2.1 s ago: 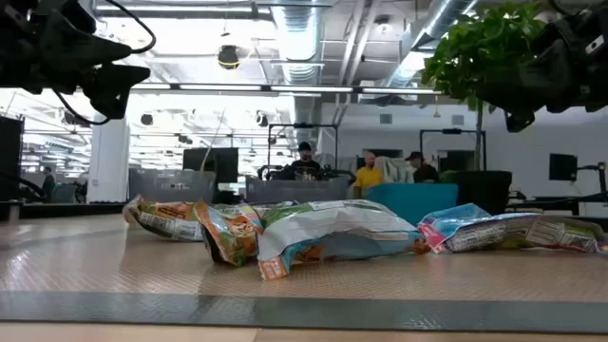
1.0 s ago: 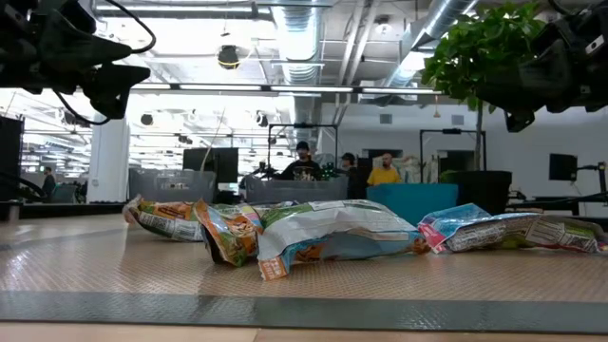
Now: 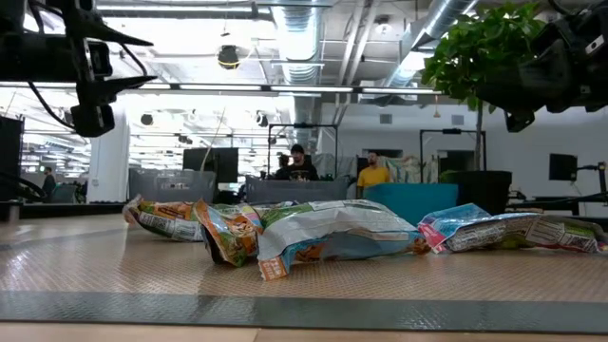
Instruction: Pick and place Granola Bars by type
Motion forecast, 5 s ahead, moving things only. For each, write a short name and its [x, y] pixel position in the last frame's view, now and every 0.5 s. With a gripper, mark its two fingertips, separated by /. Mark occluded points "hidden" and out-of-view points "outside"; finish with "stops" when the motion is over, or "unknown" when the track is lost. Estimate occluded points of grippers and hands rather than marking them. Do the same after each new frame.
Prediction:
robot's left gripper: [157, 76]/[153, 46] [189, 56]/[190, 26] [242, 171]/[256, 161] [248, 208]/[256, 210] [245, 222]/[252, 225] [236, 183]/[238, 184] [167, 130]/[169, 132] [164, 137]/[174, 141] [189, 140]/[204, 141] [282, 130]/[288, 124] [310, 181]/[316, 180]
robot's right gripper: [485, 83]/[475, 93] [475, 53]/[469, 69] [483, 21]/[475, 41] [459, 65]/[458, 77] [450, 71]/[447, 85] [442, 50]/[437, 64] [387, 46]/[390, 54] [368, 29]/[372, 35] [372, 33]/[376, 39] [387, 41]/[387, 48] [391, 35]/[390, 43]

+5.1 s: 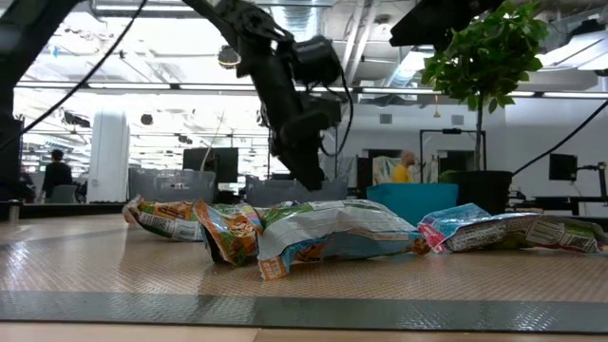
pink and teal granola bar: hidden hidden hidden [229, 137] [171, 138] hidden hidden hidden hidden hidden hidden
robot's left gripper: [313, 190]/[318, 190] [301, 220]/[304, 222] [291, 198]/[293, 198] [194, 132]/[195, 133] [165, 145]/[169, 147] [165, 162]/[178, 168] [302, 112]/[317, 97] outside outside outside [213, 1]/outside
robot's right gripper: [391, 34]/[390, 43] [391, 34]/[389, 42] [389, 40]/[390, 48] [387, 45]/[390, 52] [381, 34]/[381, 41] [381, 34]/[381, 41] [397, 60]/[399, 70] [389, 136]/[400, 148] [355, 187]/[370, 195] [297, 117]/[306, 133] [351, 178]/[366, 185]

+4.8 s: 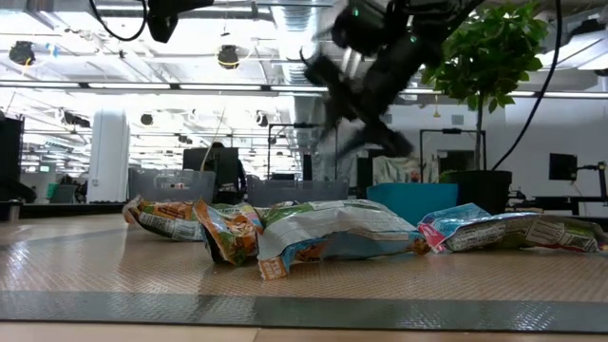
red and white granola bar: hidden hidden hidden [345, 193] [312, 144] [276, 68] [261, 37] [260, 36] [253, 39] [202, 103] [166, 130]
robot's left gripper: [213, 1]/outside [213, 2]/outside [211, 7]/outside [211, 12]/outside [206, 34]/[208, 18] [222, 35]/[226, 14] [244, 35]/[250, 12] [245, 26]/[246, 25] [244, 31]/[244, 31] [220, 76]/[220, 76] [190, 107]/[190, 107]
robot's right gripper: [315, 154]/[328, 165] [373, 194]/[391, 199] [360, 219]/[392, 226] [346, 217]/[355, 219] [273, 122]/[277, 124] [247, 33]/[249, 35] [243, 27]/[244, 29] [243, 27]/[244, 29] [242, 27]/[248, 34] [247, 35]/[262, 51] [253, 25]/[268, 41]

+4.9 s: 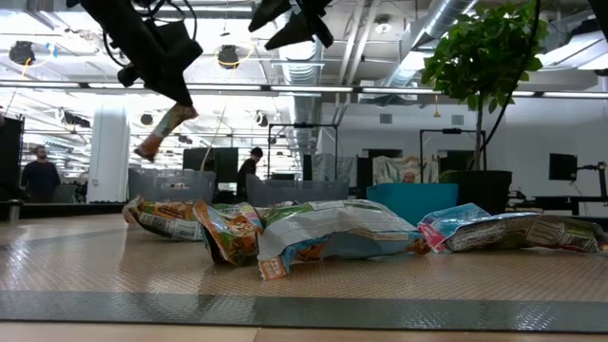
green and pink granola bar: [515, 234] [515, 234] [515, 234] [515, 234] [510, 229] [474, 191] [404, 116] [343, 51] [306, 9] [306, 4] [303, 11]
robot's left gripper: [191, 106]/[192, 106] [182, 113]/[189, 112] [220, 75]/[226, 62] [226, 32]/[225, 12] [225, 32]/[225, 11] [224, 35]/[224, 14] [226, 36]/[228, 15] [275, 10]/outside [292, 3]/outside outside outside
robot's right gripper: [252, 30]/[267, 46] [262, 21]/[275, 36] [349, 45]/[355, 56] [522, 84]/[496, 98] [542, 227]/[505, 220] [482, 245]/[471, 241] [351, 102]/[352, 105] [293, 18]/[294, 23] outside outside outside/[290, 3]

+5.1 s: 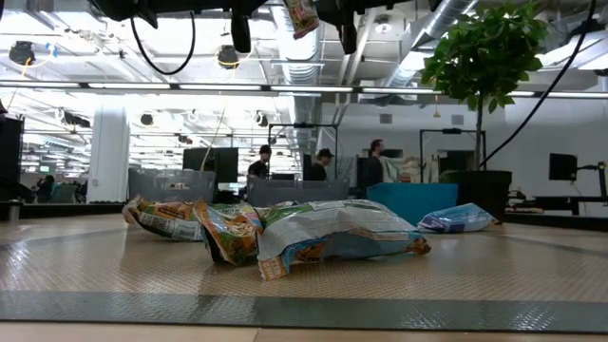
green and pink granola bar: [302, 13] [253, 94] [166, 137] [167, 148] hidden hidden hidden hidden hidden hidden hidden
blue and purple granola bar: [457, 219] [457, 219] [457, 219] [457, 219] [457, 219] [457, 219] [457, 219] [444, 200] [423, 168] [406, 143] hidden
robot's left gripper: outside [268, 71]/[268, 71] [179, 107]/[179, 107] [177, 121]/[182, 120] [190, 105]/[201, 99] [231, 6]/outside outside [220, 3]/outside [221, 2]/outside [227, 28]/[229, 16] [233, 52]/[235, 40]
robot's right gripper: outside/[290, 8] [292, 18]/[302, 46] [295, 30]/[306, 57] [296, 32]/[307, 59] [333, 35]/[340, 61] [491, 94]/[466, 102] [476, 200]/[446, 195] [462, 234]/[442, 229] [420, 205]/[419, 206] [401, 150]/[403, 151] [409, 172]/[416, 174]

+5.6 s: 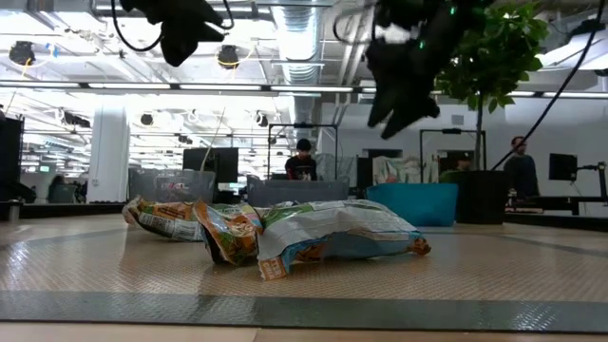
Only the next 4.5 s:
light blue granola bar: hidden hidden hidden hidden hidden [312, 177] [363, 160] [393, 161] hidden hidden
robot's left gripper: [223, 37]/[221, 23] [201, 52]/[199, 37] [182, 55]/[178, 40] [179, 58]/[174, 43] [179, 58]/[174, 43] [180, 58]/[175, 43] [222, 43]/[223, 33] [221, 51]/[225, 45] [223, 49]/[226, 42] [198, 54]/[196, 41]
robot's right gripper: [369, 128]/[382, 139] [364, 111]/[370, 124] [327, 164]/[337, 174] [312, 217]/[325, 220] [314, 221]/[318, 222] [315, 190]/[315, 190] [360, 124]/[360, 124] [397, 158]/[397, 158] [383, 155]/[395, 154] [339, 106]/[352, 119]

